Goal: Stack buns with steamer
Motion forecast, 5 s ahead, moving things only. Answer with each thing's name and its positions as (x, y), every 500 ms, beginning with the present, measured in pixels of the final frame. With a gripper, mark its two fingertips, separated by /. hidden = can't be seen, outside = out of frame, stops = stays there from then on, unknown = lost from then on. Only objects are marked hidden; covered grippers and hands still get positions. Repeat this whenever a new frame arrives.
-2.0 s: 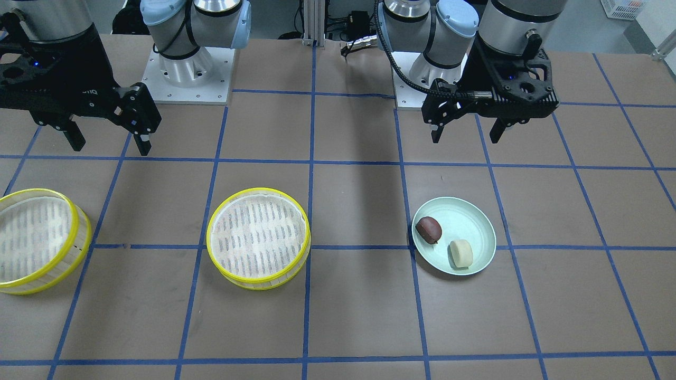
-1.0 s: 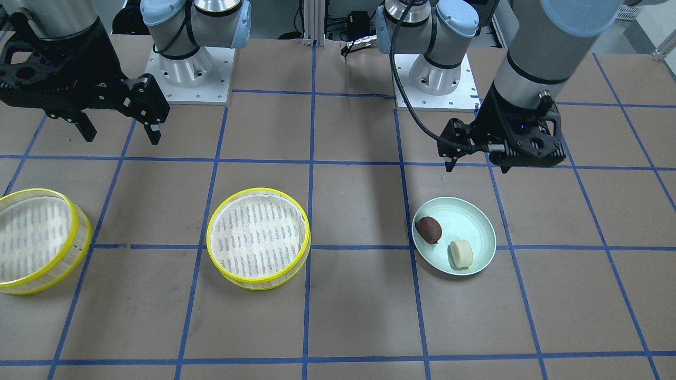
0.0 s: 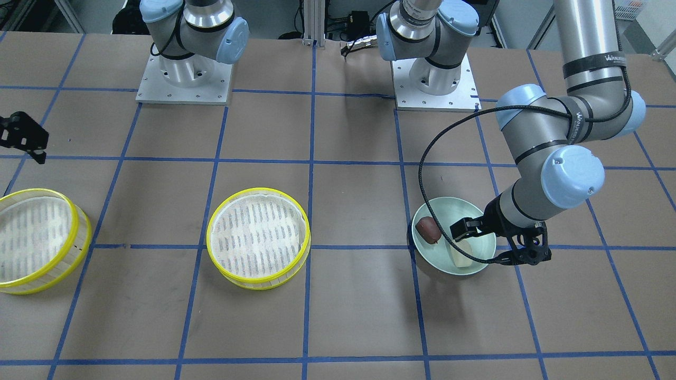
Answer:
white bun: (461, 253) (461, 253) (463, 255) (471, 260) (459, 263) (409, 258) (353, 244) (297, 229) hidden hidden hidden
yellow-rimmed steamer tray: (34, 241) (34, 241) (34, 238) (33, 230) (31, 224) (35, 220) (66, 217) (96, 214) (120, 213) (132, 214) (139, 215)
robot's left gripper: (494, 233)/(457, 238) (484, 245)/(449, 252) (475, 245)/(445, 251) (466, 250)/(456, 252) (466, 257)/(463, 257) (401, 249)/(398, 249) (311, 228)/(307, 228) (285, 216)/(282, 216) (281, 217)/(269, 217) (293, 213)/(254, 213) (295, 210)/(254, 211)
robot's right gripper: (43, 161)/outside outside outside outside outside outside outside (40, 229)/(35, 231) (69, 229)/(65, 230) (77, 227)/(72, 228) (84, 227)/(79, 229)

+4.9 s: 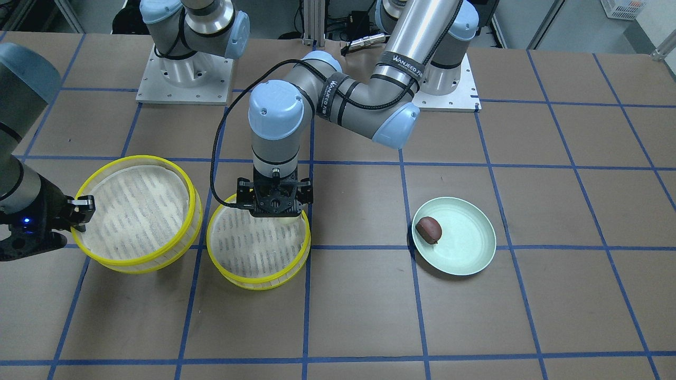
yellow-rimmed steamer tray: (137, 214) (153, 217) (202, 219) (236, 222) (254, 223) stops
robot's left gripper: (295, 210)/(254, 211) (325, 218)/(282, 218) (413, 226)/(371, 230) (456, 225)/(417, 229) (479, 229)/(441, 233) (465, 230)/(429, 236) (466, 235)/(431, 242) (457, 235)/(423, 241) (448, 225)/(416, 232) (441, 225)/(418, 230) (437, 231)/(431, 233)
robot's right gripper: (83, 227)/(78, 229) (96, 228)/(91, 229) (146, 226)/(141, 227) (195, 225)/(191, 225) (206, 230)/(202, 230) (208, 230)/(204, 230) (207, 231)/(203, 232) (207, 234)/(203, 234) (213, 234)/(198, 236) (211, 208)/(162, 213) (187, 133)/(127, 135)

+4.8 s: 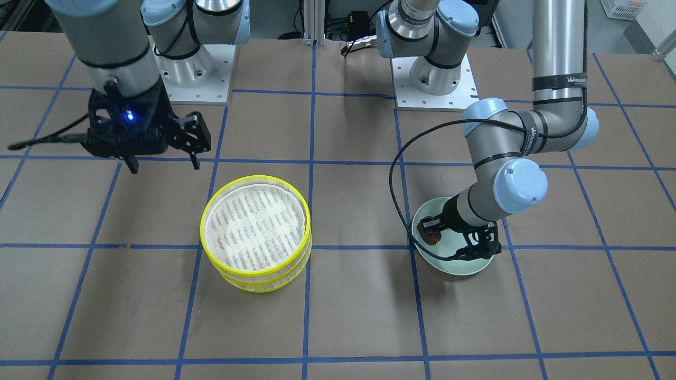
brown bun: (430, 231) (420, 233) (390, 230) (316, 215) (276, 218) (257, 232) (237, 247) (228, 253) stops
robot's left gripper: (435, 228)/(425, 231) (441, 235)/(436, 236) (381, 224)/(377, 225) (306, 202)/(302, 202) (286, 210)/(279, 211) (299, 207)/(262, 211) (313, 206)/(268, 210) (392, 205)/(346, 207) (457, 178)/(408, 182) (483, 155)/(430, 161) (474, 150)/(422, 154)
robot's right gripper: (196, 165)/(140, 169) (177, 118)/(114, 119) (175, 114)/(111, 114) (176, 114)/(112, 114) (176, 114)/(112, 115) (177, 115)/(114, 115) (180, 116)/(119, 114) stops

